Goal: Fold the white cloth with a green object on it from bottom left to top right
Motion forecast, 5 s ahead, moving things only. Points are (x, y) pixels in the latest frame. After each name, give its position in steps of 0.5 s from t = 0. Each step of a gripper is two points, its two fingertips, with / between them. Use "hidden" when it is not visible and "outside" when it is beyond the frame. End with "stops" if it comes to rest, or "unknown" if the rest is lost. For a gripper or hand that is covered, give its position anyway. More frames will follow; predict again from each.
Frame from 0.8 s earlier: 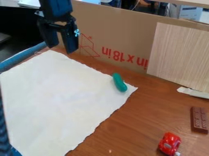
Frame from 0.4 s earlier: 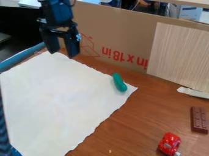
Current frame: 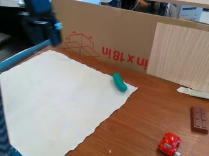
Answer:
white cloth: (54, 99) (54, 99) (54, 99) (54, 99) (54, 99) (54, 99) (54, 98) (56, 97) (66, 96) (77, 96) (88, 96)
robot gripper: (39, 44)/(56, 46) (17, 42)/(27, 43) outside outside outside outside outside (5, 61)/(12, 63) (36, 59)/(44, 60) (76, 57)/(83, 57) (115, 55)/(122, 54)

